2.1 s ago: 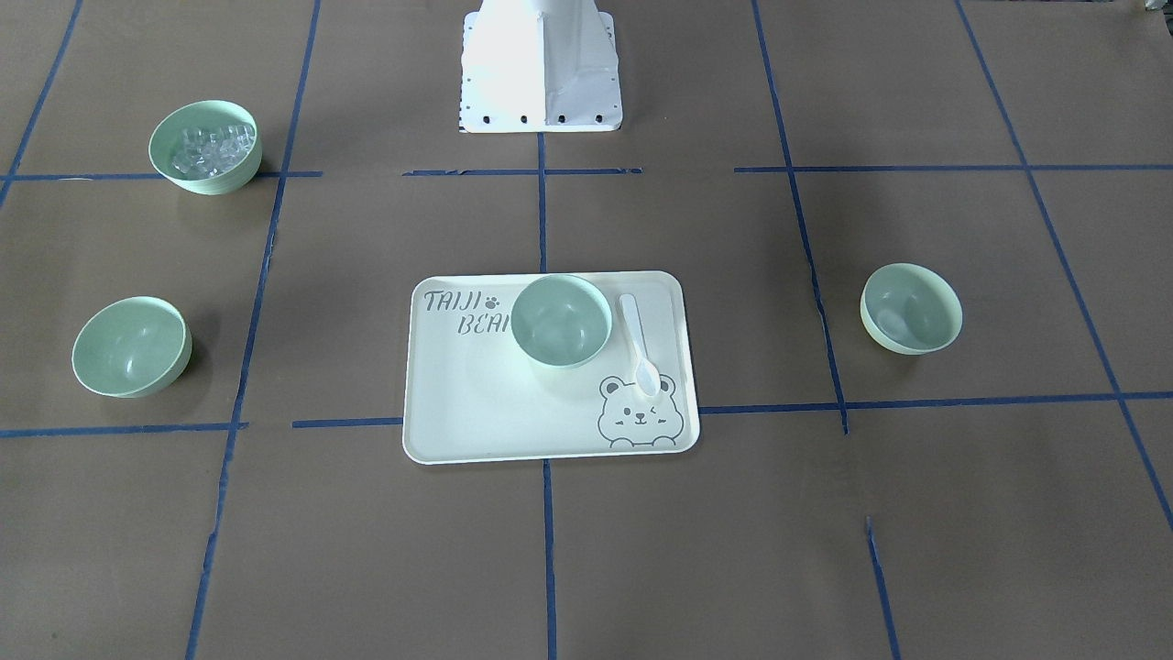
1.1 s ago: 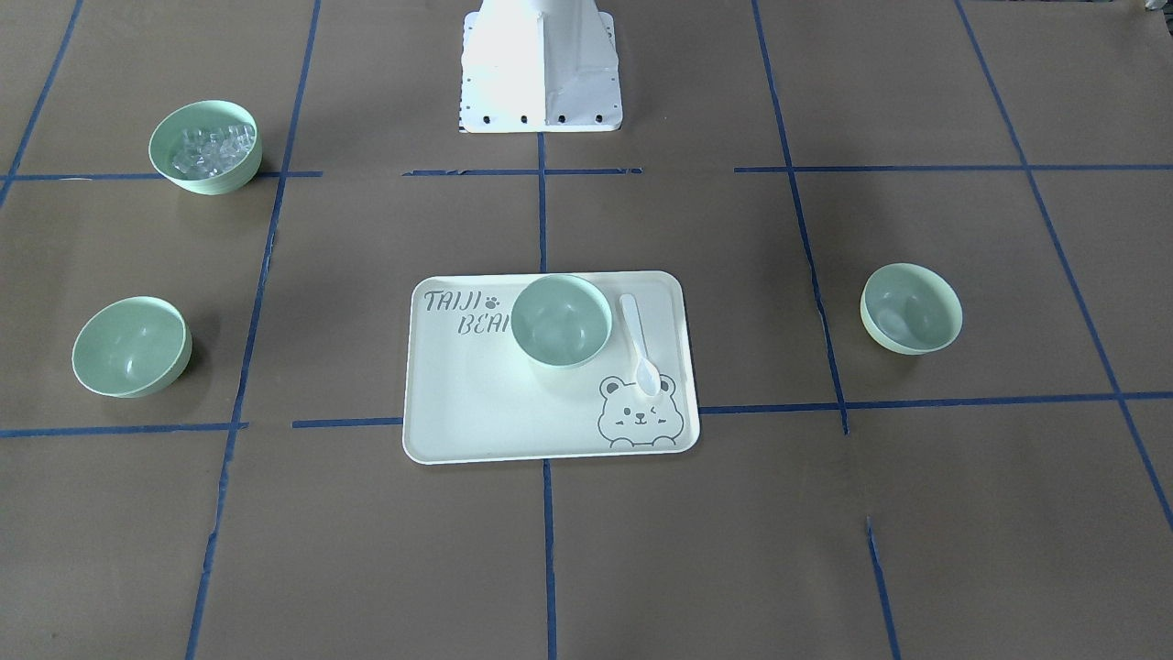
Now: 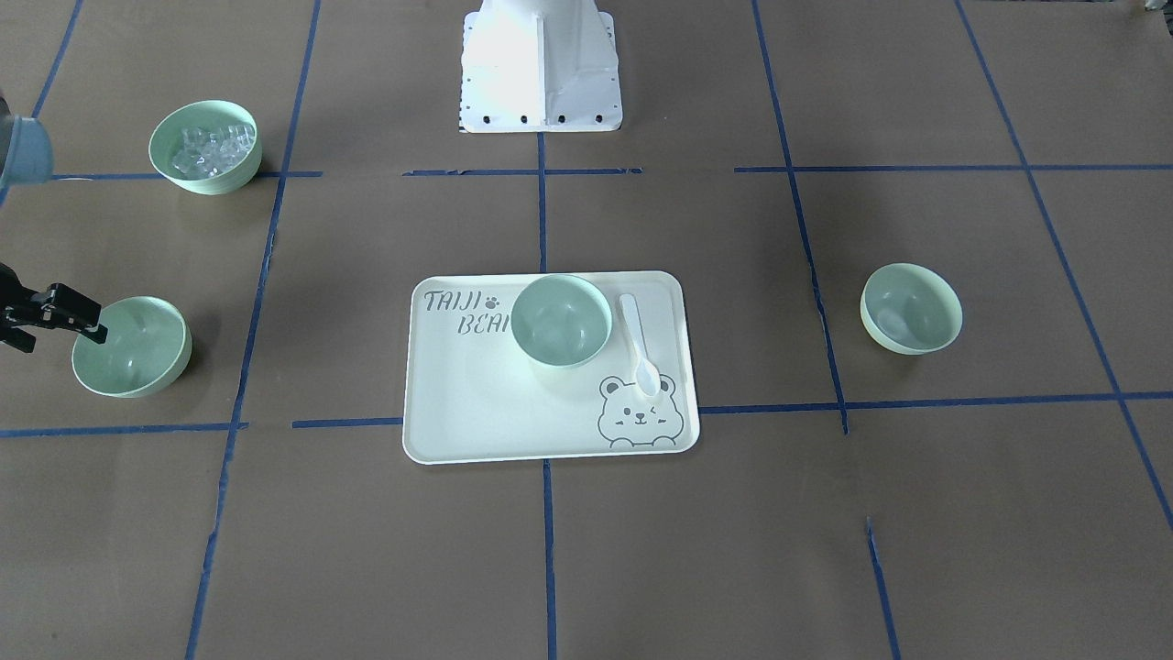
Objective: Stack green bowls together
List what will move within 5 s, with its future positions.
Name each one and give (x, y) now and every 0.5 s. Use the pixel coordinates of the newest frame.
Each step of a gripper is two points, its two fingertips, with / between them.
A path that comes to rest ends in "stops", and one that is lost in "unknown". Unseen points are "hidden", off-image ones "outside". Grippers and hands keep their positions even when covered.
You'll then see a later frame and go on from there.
pale green bowl: (132, 346) (132, 346) (161, 345) (294, 329) (476, 305) (541, 298) (563, 298) (564, 301) (563, 306) stops
robot's left gripper: outside outside outside outside outside outside outside outside outside outside (1134, 269)/(1071, 249)
robot's right gripper: (103, 341)/(37, 350) (109, 364)/(75, 366) (121, 356)/(118, 356) (269, 334)/(266, 334) (460, 296)/(457, 296) (517, 289)/(514, 289) (521, 292)/(518, 292) (522, 294)/(519, 294) (522, 301)/(519, 300) (543, 306)/(509, 300) (503, 306)/(443, 295)

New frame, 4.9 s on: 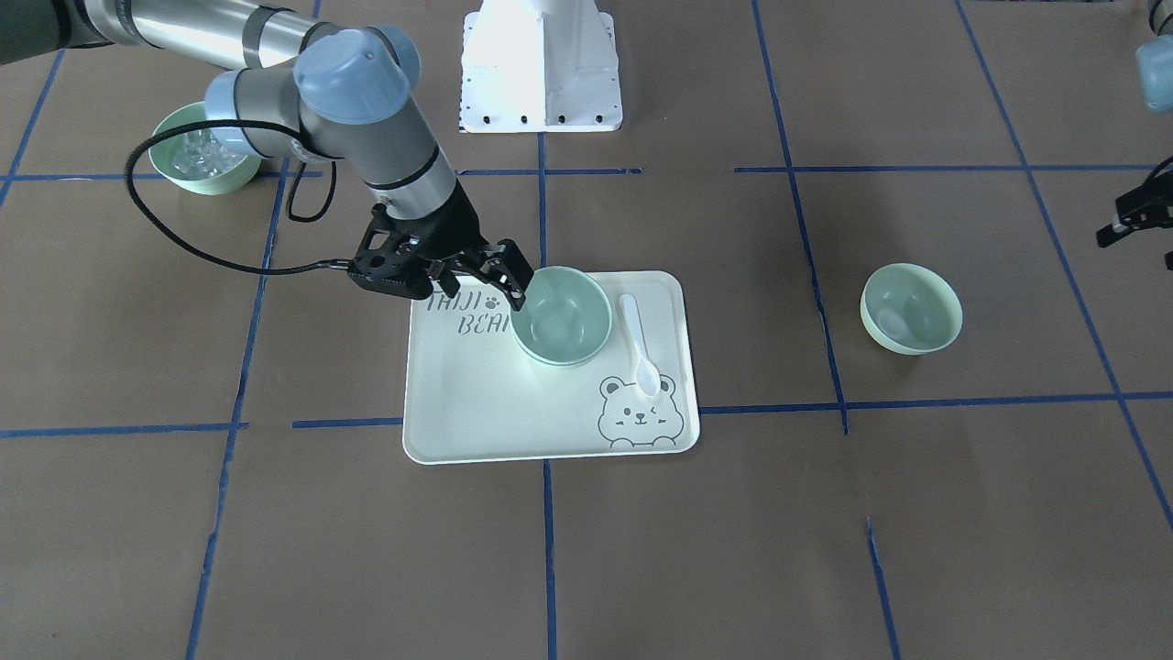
pale green bowl: (911, 308) (911, 308) (911, 308) (898, 308) (869, 308) (745, 301) (594, 293) (567, 296) (565, 301) stops
robot's left gripper: (1163, 264)/(1099, 243) (1045, 292)/(985, 281) (991, 311)/(938, 301) (956, 315)/(933, 311) (919, 312)/(916, 311) (736, 303)/(733, 302) (616, 291)/(613, 291) (612, 303)/(609, 304) (610, 308)/(607, 309) (605, 304)/(602, 304) (616, 298)/(581, 300)
robot's right gripper: (519, 306)/(458, 295) (435, 306)/(374, 297) (384, 313)/(321, 307) (356, 316)/(291, 313) (342, 314)/(277, 312) (273, 325)/(205, 327) (253, 332)/(183, 335) stops

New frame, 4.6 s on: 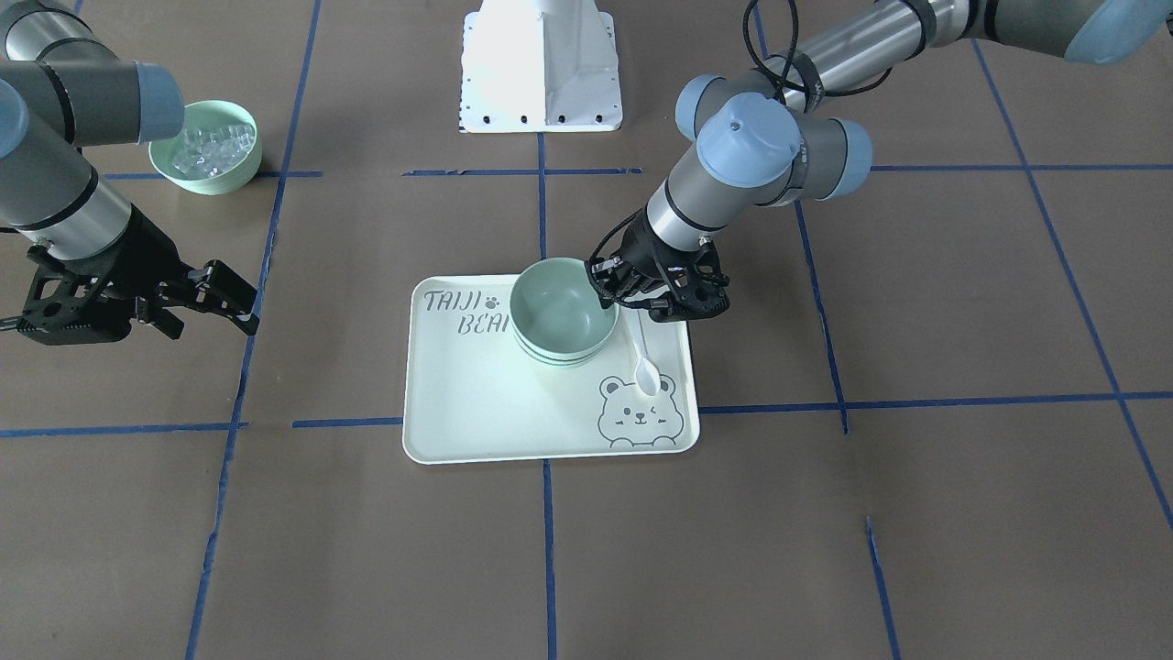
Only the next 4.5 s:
robot's left gripper: (605, 303)/(602, 304) (623, 293)/(575, 295) (732, 291)/(670, 280) (1002, 304)/(933, 281) outside outside outside outside outside outside
robot's right gripper: (254, 330)/(184, 334) (251, 331)/(181, 335) (154, 354)/(79, 360) outside outside outside outside outside outside outside

